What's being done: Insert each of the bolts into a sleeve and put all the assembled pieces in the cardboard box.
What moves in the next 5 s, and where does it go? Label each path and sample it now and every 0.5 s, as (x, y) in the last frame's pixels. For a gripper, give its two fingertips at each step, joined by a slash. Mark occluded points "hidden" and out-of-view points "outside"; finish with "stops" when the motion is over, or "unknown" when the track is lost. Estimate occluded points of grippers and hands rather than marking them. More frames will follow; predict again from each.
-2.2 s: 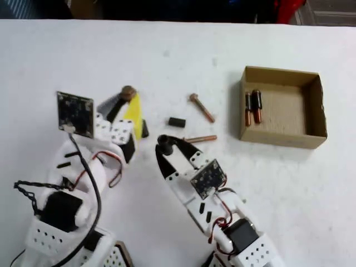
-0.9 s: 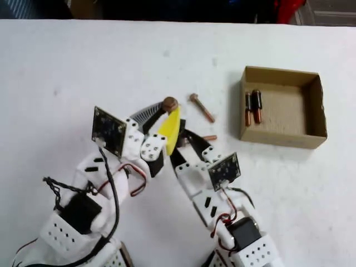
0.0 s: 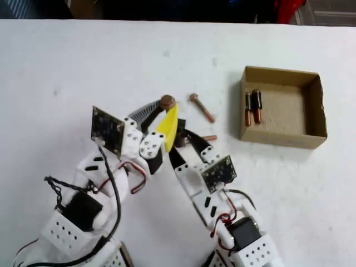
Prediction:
copper bolt: (168, 109) (169, 109) (169, 108) (171, 113) (172, 122) (175, 129) (175, 132) (181, 134) (183, 135) (200, 135) (223, 132)
black sleeve: (179, 138) (179, 138) (179, 137) hidden hidden hidden (176, 139) (181, 137) (183, 138) (200, 138) (223, 135)
left gripper: (164, 101)/(176, 105) (164, 100)/(177, 104) (165, 100)/(178, 104) (166, 106)/(179, 109) (168, 115)/(180, 117) (169, 123)/(191, 132) (166, 121)/(204, 139) (152, 107)/(192, 123) (121, 116)/(161, 127) (107, 138)/(119, 142) (106, 153)/(111, 155)
right gripper: (172, 140)/(184, 130) (172, 139)/(183, 130) (172, 139)/(183, 130) (172, 139)/(183, 130) (171, 140)/(182, 131) (171, 140)/(182, 131) (170, 139)/(182, 131) (174, 137)/(186, 129) (176, 137)/(188, 130) (193, 137)/(205, 133) (217, 134)/(229, 131)

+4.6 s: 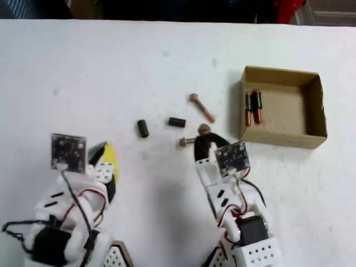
copper bolt: (204, 135) (228, 131) (252, 127) hidden hidden hidden hidden hidden hidden (266, 105) (266, 105)
black sleeve: (204, 138) (228, 135) (251, 130) hidden hidden hidden hidden hidden hidden (266, 99) (266, 99)
left gripper: (105, 143)/(110, 145) (106, 156)/(111, 157) (108, 167)/(113, 168) (109, 169)/(114, 171) (109, 170)/(114, 172) (110, 170)/(115, 172) (110, 170)/(115, 172) (109, 170)/(114, 172) (109, 170)/(114, 172) (106, 171)/(111, 172) (105, 171)/(110, 172)
right gripper: (197, 137)/(210, 133) (222, 133)/(234, 131) (245, 129)/(258, 127) (259, 120)/(271, 119) (268, 109)/(279, 110) (272, 101)/(282, 102) (263, 100)/(276, 101) (258, 93)/(272, 93) (244, 87)/(259, 85) (207, 95)/(221, 91) (192, 107)/(203, 99)

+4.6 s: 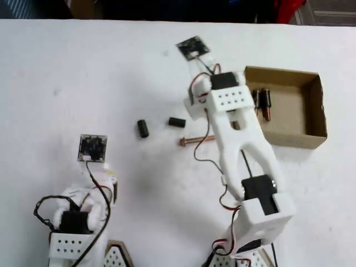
black sleeve: (177, 122) hidden hidden hidden hidden hidden hidden hidden hidden (222, 150) (235, 141)
right gripper: (199, 97)/(212, 92) (190, 109)/(200, 100) (181, 121)/(188, 108) (176, 128)/(180, 115) (177, 124)/(179, 114) (181, 124)/(185, 115) (191, 135)/(197, 126) (201, 146)/(210, 138) (206, 155)/(217, 147) (216, 153)/(228, 146) (229, 145)/(241, 139)

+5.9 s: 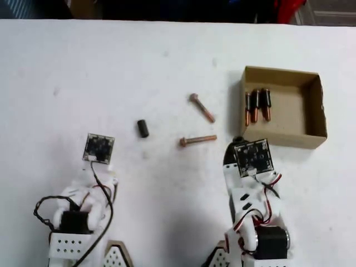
left gripper: (105, 170)/(110, 171) (103, 170)/(108, 171) (98, 165)/(103, 167) (91, 158)/(97, 160) (91, 150)/(97, 152) (112, 149)/(117, 153) (134, 146)/(138, 150) (160, 133)/(164, 140) (171, 124)/(176, 136) (178, 126)/(184, 142) (186, 131)/(191, 148)
right gripper: (231, 144)/(244, 141) (227, 158)/(240, 156) (225, 167)/(237, 164) (224, 174)/(236, 170) (225, 174)/(237, 171) (231, 175)/(243, 173) (236, 176)/(248, 174) (239, 176)/(251, 175) stops

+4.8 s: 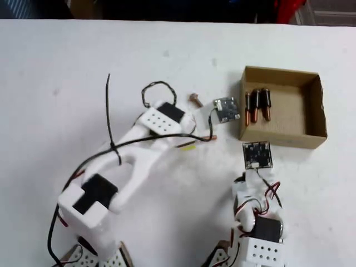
copper bolt: (198, 140) (198, 140) (196, 137) (189, 132) hidden hidden hidden hidden hidden hidden hidden
left gripper: (184, 131)/(190, 149) (189, 130)/(194, 147) (189, 131)/(192, 143) (183, 130)/(186, 137) (164, 136)/(166, 143) (137, 148)/(140, 154) (121, 167)/(124, 174) (103, 167)/(107, 173) (102, 171)/(107, 177) (105, 173)/(110, 178) (106, 170)/(111, 175)

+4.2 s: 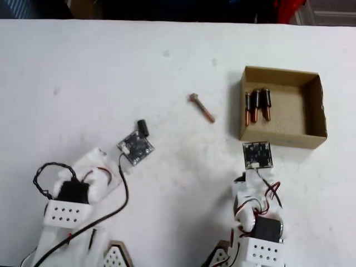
left gripper: (105, 175)/(109, 180) (106, 172)/(110, 177) (106, 168)/(111, 174) (107, 165)/(112, 171) (114, 163)/(118, 169) (121, 161)/(123, 168) (122, 160)/(124, 167) (122, 160)/(124, 167) (121, 155)/(128, 166) (119, 150)/(133, 165) (119, 153)/(133, 164)

